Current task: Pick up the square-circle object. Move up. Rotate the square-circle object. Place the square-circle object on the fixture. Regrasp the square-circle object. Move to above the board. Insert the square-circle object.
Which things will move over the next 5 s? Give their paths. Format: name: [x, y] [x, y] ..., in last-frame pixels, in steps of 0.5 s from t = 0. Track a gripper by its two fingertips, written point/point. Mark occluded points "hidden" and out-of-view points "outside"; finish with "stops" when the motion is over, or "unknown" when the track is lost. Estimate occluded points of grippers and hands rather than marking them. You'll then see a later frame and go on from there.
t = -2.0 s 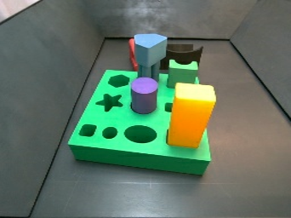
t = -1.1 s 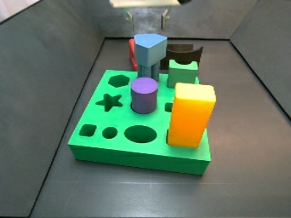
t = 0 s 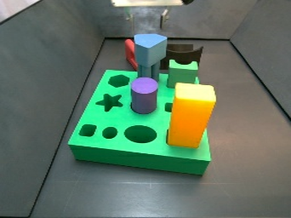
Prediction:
red square-circle peg: [134, 56] [134, 56] [134, 56] [134, 56] [134, 56] [134, 56] [134, 55] [133, 47] [133, 33] [132, 22] [129, 19]
gripper: [160, 29]/[135, 30] [144, 31]/[117, 33] [147, 43]/[122, 46] [146, 50]/[122, 53] [137, 52]/[127, 54] [138, 53]/[127, 54] [139, 50]/[128, 52] [140, 50]/[129, 52] [139, 36]/[127, 37] [137, 18]/[125, 19] [137, 17]/[125, 18]

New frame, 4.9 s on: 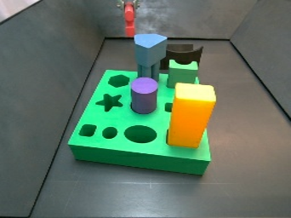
red square-circle peg: [130, 20] [125, 19] [122, 19] [121, 18] [120, 16] [120, 15] [121, 13] [123, 13] [127, 13] [128, 17] [129, 23]
gripper: [137, 17]/[125, 18] [137, 18]/[125, 17] [136, 19]/[126, 16] [134, 19]/[128, 16] [132, 19]/[129, 15] [130, 20]/[131, 15] [128, 20]/[133, 15] [126, 19]/[135, 16] [125, 19]/[136, 16] [125, 18]/[137, 17] [124, 20]/[136, 19]

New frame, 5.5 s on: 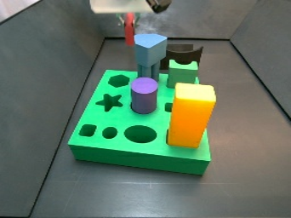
red square-circle peg: [130, 29] [130, 39] [130, 44] stops
gripper: [125, 35]/[136, 35] [125, 47]/[136, 46] [126, 49]/[137, 49] [120, 50]/[144, 49] [119, 36]/[144, 35] [117, 21]/[144, 19] [117, 23]/[143, 19] [120, 25]/[140, 18] [123, 26]/[137, 17] [128, 27]/[133, 17] [132, 27]/[129, 17]

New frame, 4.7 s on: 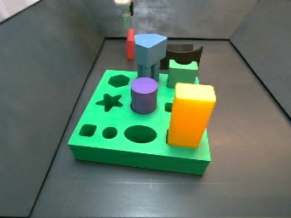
red square-circle peg: [130, 44] [130, 44] [130, 44] [130, 44] [130, 44] [130, 44] [130, 44] [130, 44] [130, 44] [130, 34] [130, 24]
gripper: [129, 27]/[131, 17] [134, 26]/[127, 17] [139, 25]/[123, 18] [142, 24]/[120, 19] [144, 22]/[118, 21] [144, 23]/[117, 23] [143, 37]/[118, 37] [143, 49]/[119, 49] [143, 57]/[119, 56] [137, 50]/[126, 50] [137, 39]/[126, 40]

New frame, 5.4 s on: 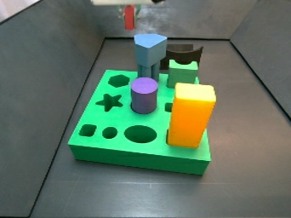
red square-circle peg: [130, 15] [128, 0] [131, 0] [145, 0] [156, 0] [169, 0] [177, 0] [182, 1] [181, 7] [180, 26] [180, 38]
gripper: [137, 27]/[126, 27] [137, 9]/[124, 10] [139, 1]/[126, 1] [154, 1]/[140, 1] [165, 1]/[152, 2] [177, 4]/[163, 5] [186, 6]/[172, 7] [193, 6]/[179, 7] [192, 9]/[178, 10] [189, 32]/[176, 32] [189, 45]/[177, 45]

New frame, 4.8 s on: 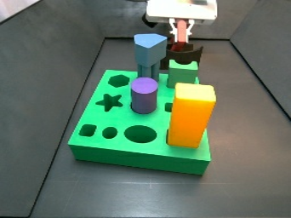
gripper: [189, 45]/[176, 44] [189, 45]/[177, 45] [199, 39]/[171, 38] [205, 17]/[174, 16] [210, 1]/outside [209, 2]/outside [208, 2]/outside [206, 1]/outside outside outside [201, 2]/outside

